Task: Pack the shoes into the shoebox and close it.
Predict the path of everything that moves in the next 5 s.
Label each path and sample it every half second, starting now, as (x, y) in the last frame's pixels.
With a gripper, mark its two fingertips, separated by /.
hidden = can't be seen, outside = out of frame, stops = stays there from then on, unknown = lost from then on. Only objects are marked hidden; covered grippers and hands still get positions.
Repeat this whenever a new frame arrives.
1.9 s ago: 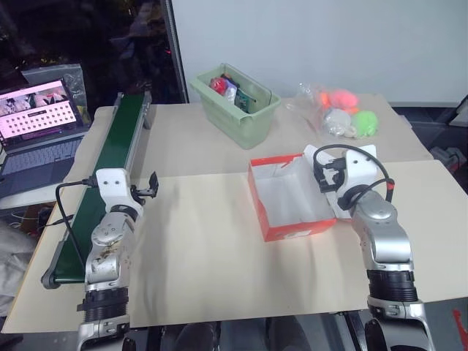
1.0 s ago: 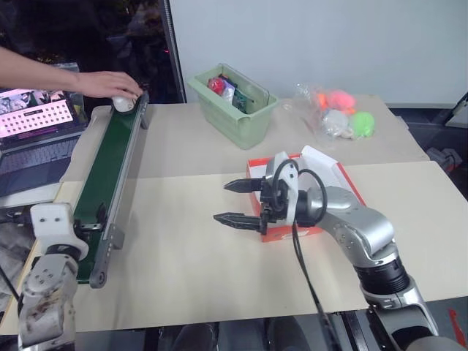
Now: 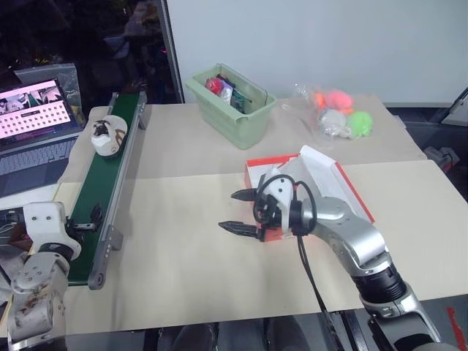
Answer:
white shoe with brown laces: (110, 136) (101, 161) (92, 189) (92, 161) (140, 142) (199, 130) (215, 138) (221, 142) (223, 138) (229, 127) (283, 120)
left gripper: (48, 206)/(99, 203) (52, 206)/(101, 204) (64, 202)/(106, 200) (73, 173)/(109, 173) (120, 158)/(154, 159) (176, 147)/(209, 149) (197, 148)/(227, 153) (202, 150)/(233, 158) (203, 149)/(234, 157) (205, 150)/(237, 162) (204, 159)/(232, 180)
right gripper: (218, 224)/(230, 196) (217, 222)/(229, 193) (216, 217)/(230, 188) (215, 199)/(233, 173) (217, 174)/(232, 167) (220, 149)/(231, 163) (228, 118)/(234, 142) (221, 129)/(230, 147) (221, 135)/(229, 148) (228, 127)/(235, 137) (281, 124)/(287, 130)

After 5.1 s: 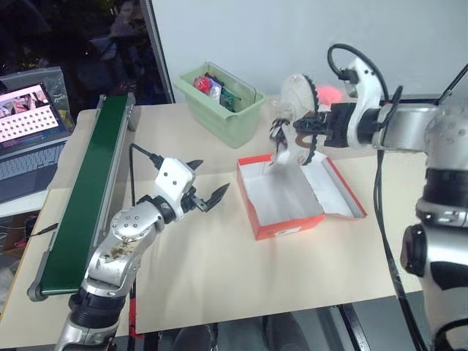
white shoe with brown laces: (295, 120) (295, 186) (294, 193) (294, 195) (293, 195) (292, 195) (290, 196) (290, 196) (290, 196) hidden hidden
white shoe with brown laces: hidden hidden hidden hidden hidden hidden (107, 116) (102, 134) (93, 159) (87, 180) (82, 200)
left gripper: (203, 161)/(230, 183) (224, 171)/(248, 197) (223, 169)/(248, 195) (189, 162)/(220, 179) (121, 155)/(163, 155) (96, 170)/(140, 168) (72, 184)/(117, 181) (68, 189)/(114, 186) (70, 192)/(116, 189) (67, 194)/(103, 196) (64, 196)/(89, 205)
right gripper: (292, 125)/(298, 130) (293, 184)/(299, 187) (282, 191)/(290, 193) (258, 164)/(269, 153) (228, 140)/(250, 116) (219, 169)/(239, 145) (209, 199)/(228, 175) (211, 203)/(230, 179) (214, 200)/(233, 178) (218, 199)/(238, 178) (221, 195)/(243, 175)

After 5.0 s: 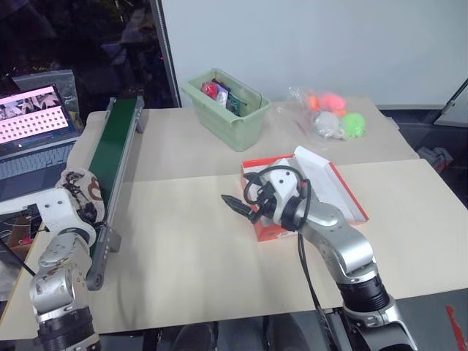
white shoe with brown laces: (82, 200) (123, 190) (174, 178) (224, 167) (240, 157) (259, 145) (274, 143) (265, 178) (255, 194) stops
red shoebox with hinged lid: (301, 195) (298, 194) (295, 194) (292, 193) (292, 193) (292, 193) (292, 193) (292, 193) (289, 193) (289, 193) (293, 193)
left gripper: (64, 196)/(89, 205) (105, 188)/(125, 196) (156, 180)/(174, 185) (207, 171)/(223, 174) (204, 173)/(219, 178) (200, 177)/(214, 186) (198, 181)/(213, 194) (210, 184)/(224, 196) (215, 186)/(229, 199) (217, 193)/(231, 208) (216, 201)/(226, 217)
right gripper: (221, 195)/(243, 175) (223, 187)/(240, 175) (223, 177)/(236, 176) (224, 167)/(231, 176) (240, 157)/(246, 164) (258, 145)/(265, 149) (274, 141)/(281, 144) (265, 175)/(271, 176) (254, 189)/(260, 189) (250, 170)/(255, 167) (301, 189)/(305, 186)

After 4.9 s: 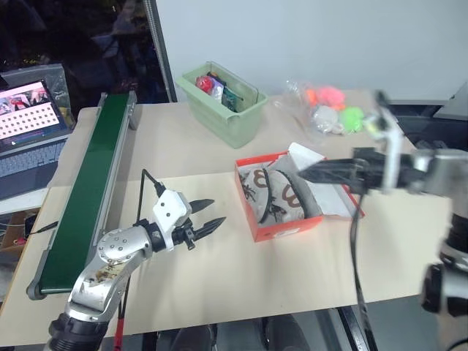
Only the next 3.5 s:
white shoe with brown laces: (284, 197) (281, 197) (281, 197) (276, 196) (275, 196) hidden hidden hidden
white shoe with brown laces: (256, 194) (252, 195) (252, 195) (248, 195) (246, 195) hidden hidden hidden
red shoebox with hinged lid: (294, 193) (290, 194) (290, 194) (289, 192) (283, 179) (268, 192) (264, 196) (265, 195)
left gripper: (215, 200)/(226, 217) (218, 202)/(228, 219) (220, 198)/(230, 216) (218, 196)/(229, 213) (210, 192)/(222, 209) (204, 191)/(216, 208) (203, 190)/(215, 207) (197, 180)/(212, 194)
right gripper: (298, 174)/(301, 171) (313, 248)/(317, 246) (328, 234)/(331, 231) (329, 212)/(334, 209) (316, 197)/(321, 193) (270, 196)/(274, 193) (239, 191)/(243, 188) (241, 178)/(245, 176)

